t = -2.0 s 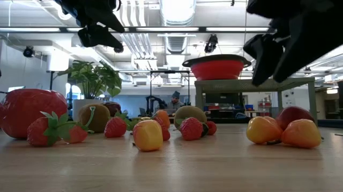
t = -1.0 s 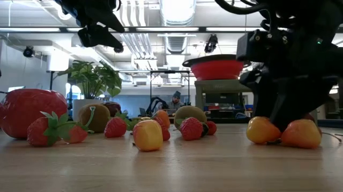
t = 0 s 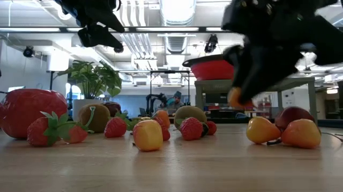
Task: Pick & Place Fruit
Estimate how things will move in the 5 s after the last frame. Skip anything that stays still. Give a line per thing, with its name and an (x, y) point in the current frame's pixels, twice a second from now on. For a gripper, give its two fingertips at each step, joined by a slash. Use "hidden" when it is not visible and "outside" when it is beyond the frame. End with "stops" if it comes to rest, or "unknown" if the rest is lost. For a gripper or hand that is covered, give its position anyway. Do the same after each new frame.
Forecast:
small orange fruit: (238, 98) (221, 51) (210, 28) (208, 37) hidden hidden hidden hidden hidden hidden hidden
robot's right gripper: (239, 102)/(231, 100) (211, 37)/(209, 38) (208, 28)/(209, 28) (205, 49)/(207, 48) (204, 64)/(206, 63) (204, 60)/(208, 60) (204, 49)/(208, 50) (214, 21)/(212, 28) (253, 14)/(245, 24) (275, 47)/(265, 53) (324, 84)/(312, 86)

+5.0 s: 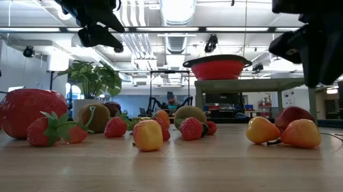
red cherry: (310, 133) (310, 133) (310, 133) (309, 133) (308, 133) (307, 132) (265, 110) (222, 96) (187, 122) (236, 154) (342, 171)
yellow cherry: (148, 135) (148, 135) (148, 135) (148, 135) (148, 135) (148, 135) (148, 135) (148, 135) (145, 135) (134, 135) (134, 135)
robot's right gripper: (324, 84)/(312, 86) (327, 114)/(314, 114) (322, 118)/(301, 116) (310, 120)/(291, 117) (310, 134)/(296, 131) (308, 132)/(296, 130) (286, 71)/(276, 73) (226, 32)/(225, 32) (235, 51)/(233, 53) (273, 61)/(264, 65) (290, 77)/(267, 84)

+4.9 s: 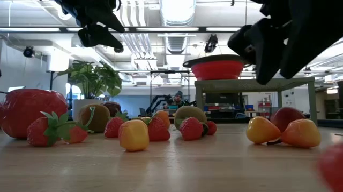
orange-yellow cherry: (302, 134) (302, 134) (302, 134) (302, 134) (298, 133) (296, 132) (294, 86) (280, 48) (247, 42) (213, 36) (209, 45)
robot's right gripper: (284, 75)/(264, 81) (310, 88)/(280, 95) (317, 87)/(284, 95) (316, 107)/(282, 112) (301, 132)/(278, 132) (298, 137)/(284, 136) (315, 113)/(299, 116) (261, 17)/(251, 23) (215, 12)/(211, 15) (204, 34)/(204, 35) (208, 46)/(208, 47)

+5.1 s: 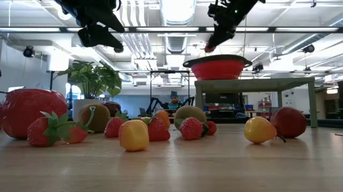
robot's right gripper: (209, 48)/(210, 49) (209, 52)/(210, 53) (210, 61)/(212, 62) (210, 66)/(212, 67) (209, 66)/(213, 66) (207, 44)/(208, 45) (233, 35)/(230, 37) outside/(279, 1) outside outside outside

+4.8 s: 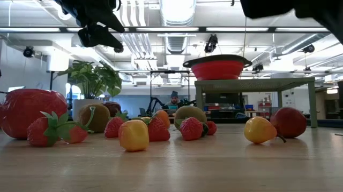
red cherry: hidden hidden hidden hidden hidden (299, 28) (276, 26) (235, 24) (207, 22) hidden hidden
robot's right gripper: outside outside outside outside outside outside (251, 10)/(237, 15) (208, 4)/(206, 6) (207, 36)/(209, 37) (207, 60)/(209, 61) (209, 63)/(213, 63)

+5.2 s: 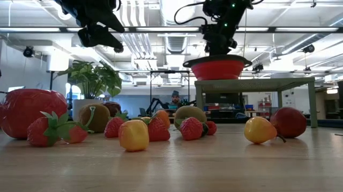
dark red pomegranate: (288, 123) (288, 123) (288, 123) (288, 123) (288, 123) (288, 123) (288, 123) (287, 122) (280, 122) (282, 122) (278, 105)
robot's right gripper: (210, 64)/(215, 64) (223, 59)/(225, 60) (229, 26)/(230, 30) (260, 4)/(259, 7) (298, 26)/(298, 26) (312, 69)/(309, 71) (306, 89)/(287, 93) (307, 116)/(278, 113) (297, 126)/(269, 121) (298, 140)/(275, 134) (301, 131)/(279, 127)

